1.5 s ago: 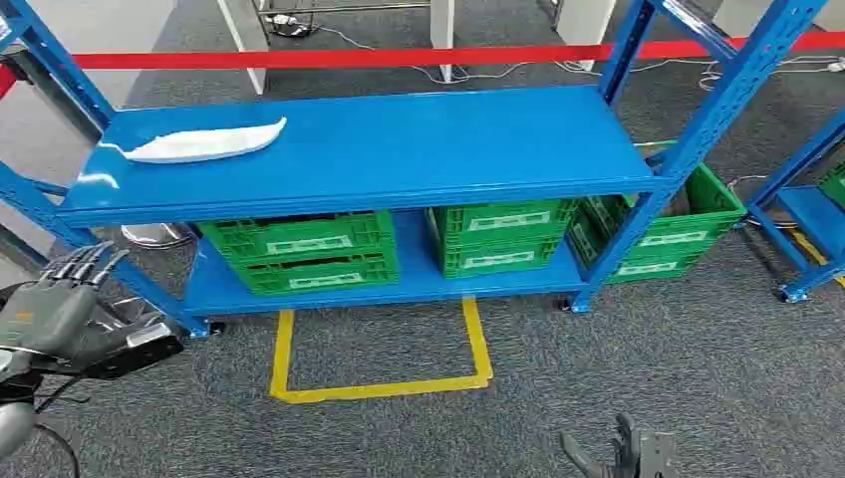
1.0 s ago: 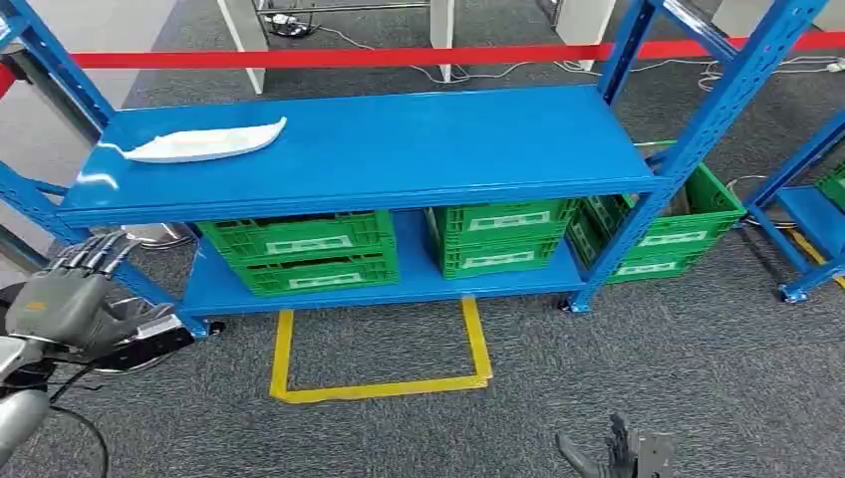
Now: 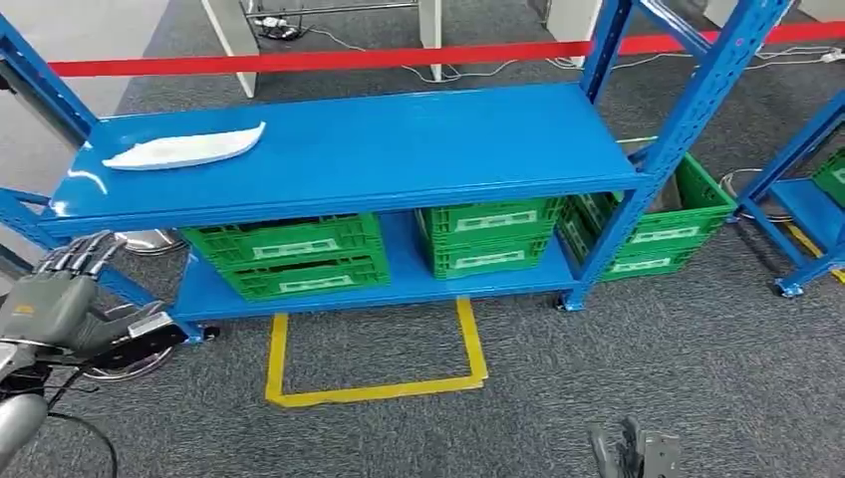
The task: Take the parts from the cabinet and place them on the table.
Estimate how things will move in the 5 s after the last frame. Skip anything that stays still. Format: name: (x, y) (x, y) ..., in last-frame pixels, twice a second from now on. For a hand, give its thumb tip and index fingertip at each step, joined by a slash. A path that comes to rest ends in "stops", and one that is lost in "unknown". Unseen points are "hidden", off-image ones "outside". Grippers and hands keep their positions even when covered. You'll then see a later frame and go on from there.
white curved plastic cover: (186, 149) (184, 158) (181, 168) (184, 195) (163, 232) (161, 241) (165, 241) (166, 244) (151, 258) (134, 275) (114, 296)
left hand: (161, 304)/(125, 240) (143, 304)/(104, 242) (125, 305)/(82, 244) (123, 302)/(81, 241) (138, 306)/(95, 242) (136, 310)/(93, 247) (129, 313)/(86, 253) (124, 316)/(80, 258) (121, 318)/(77, 261) (124, 323)/(84, 265) (137, 330)/(106, 272)
right hand: (594, 433)/(627, 420) (602, 456)/(626, 423) (610, 476)/(626, 425) (605, 454)/(615, 424) (612, 449)/(621, 423) stops

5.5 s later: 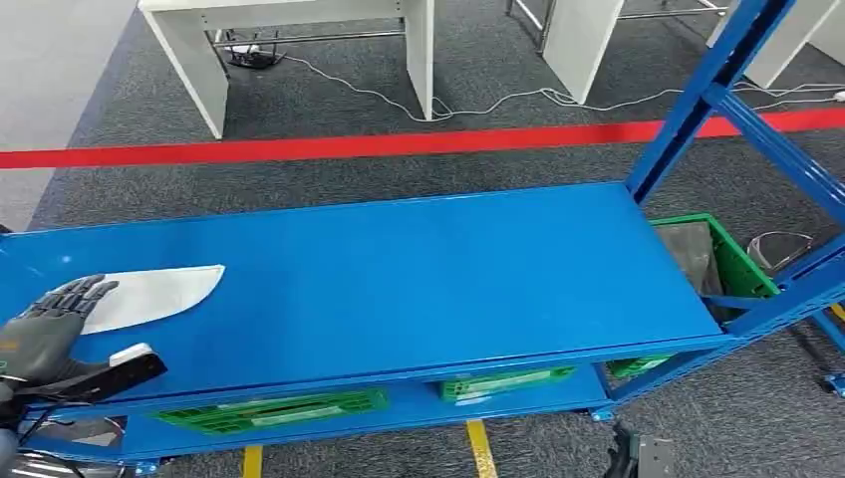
white curved plastic cover: (128, 297) (100, 302) (102, 303) (103, 304) (125, 292) (104, 298) (108, 301) (104, 311) (89, 296) (69, 260) (50, 224)
left hand: (143, 350)/(118, 283) (137, 357)/(112, 296) (117, 347)/(83, 290) (98, 338)/(53, 284) (103, 317)/(65, 257) (143, 324)/(116, 265) (150, 330)/(140, 285) (147, 337)/(144, 301) (134, 321)/(116, 294) (119, 288)/(74, 272) (104, 255)/(32, 251)

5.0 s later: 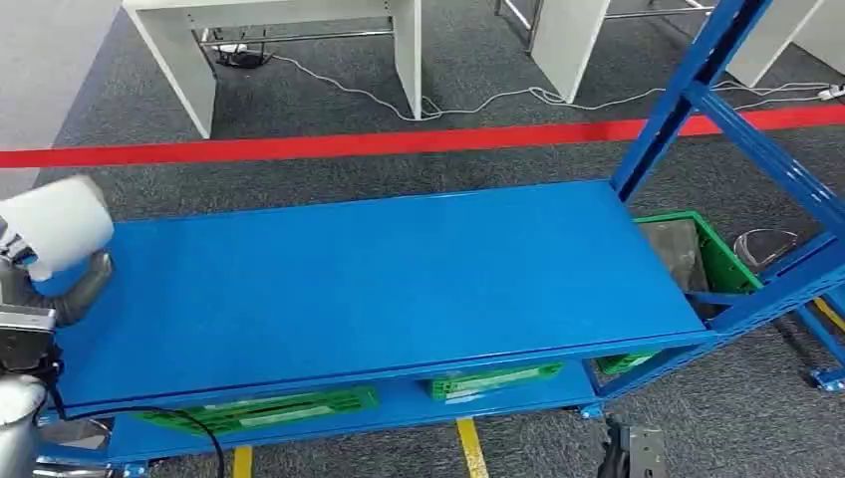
left hand: (104, 255)/(32, 251) (47, 238)/(12, 241) (8, 236)/(0, 239) (0, 248)/(0, 244) outside outside outside outside outside outside outside

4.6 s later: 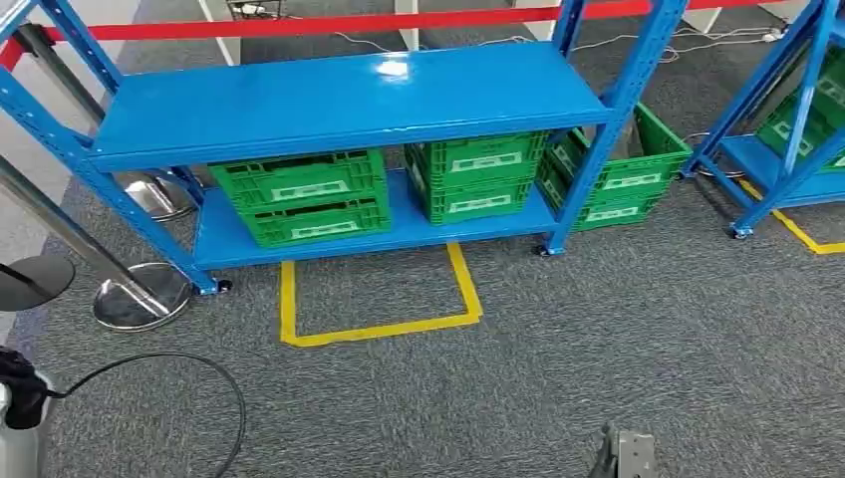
white curved plastic cover: hidden hidden hidden (3, 169) (7, 149) (9, 154) (12, 147) (15, 139) (39, 131) (68, 122) (96, 114)
left hand: outside outside (0, 211)/(0, 198) (3, 195)/(0, 182) (13, 178)/(0, 161) (20, 194)/(0, 169) (25, 192)/(0, 163) (31, 191)/(0, 157) (70, 183)/(28, 149) (118, 173)/(63, 141) (166, 164)/(98, 132)
right hand: (598, 456)/(607, 427) (601, 455)/(611, 426) (604, 454)/(614, 425) (607, 454)/(618, 425) (618, 470)/(631, 445) (610, 476)/(626, 462) outside outside outside outside outside

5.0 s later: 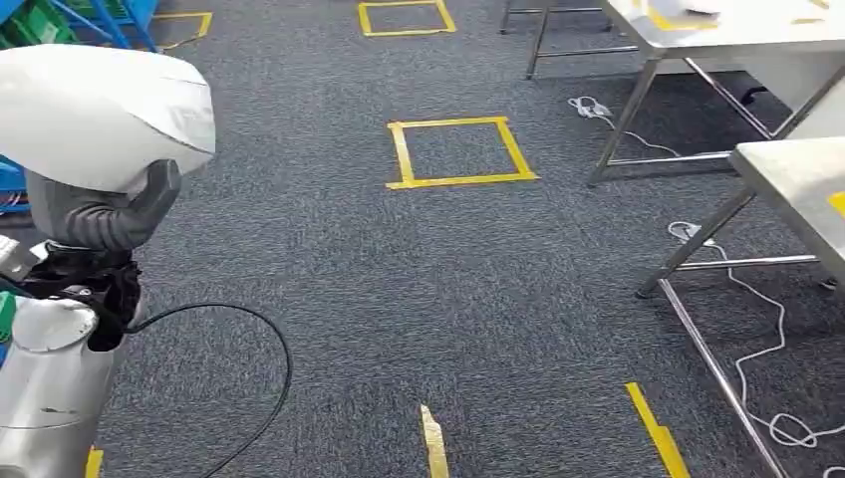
white curved plastic cover: (96, 114) (112, 109) (129, 106) (151, 107) (171, 110) (180, 110) (189, 107) (197, 112) (201, 114) (204, 117) (206, 123)
left hand: (166, 164)/(98, 132) (176, 160)/(109, 128) (188, 157)/(124, 126) (213, 159)/(147, 126) (230, 161)/(165, 128) (235, 159)/(173, 126) (239, 156)/(178, 123) (241, 161)/(182, 127) (244, 162)/(186, 129) (247, 165)/(189, 132) (247, 170)/(189, 137)

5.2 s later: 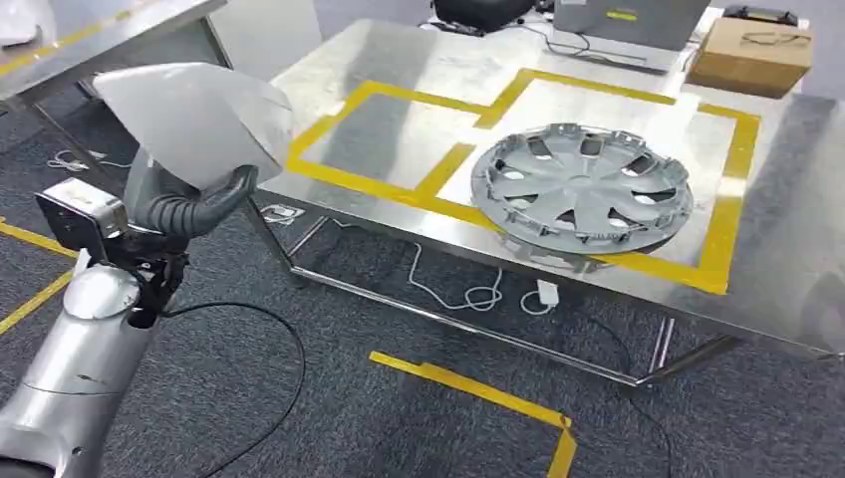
white curved plastic cover: (199, 124) (194, 125) (196, 124) (221, 109) (279, 77) (348, 37) (362, 31) (362, 33) (356, 40) (350, 45) (346, 41)
left hand: (248, 169)/(189, 136) (244, 172)/(185, 139) (245, 170)/(186, 137) (261, 155)/(204, 119) (299, 124)/(247, 84) (344, 89)/(301, 44) (351, 88)/(314, 40) (350, 95)/(316, 46) (346, 100)/(312, 52) (341, 102)/(307, 56) (337, 99)/(302, 51)

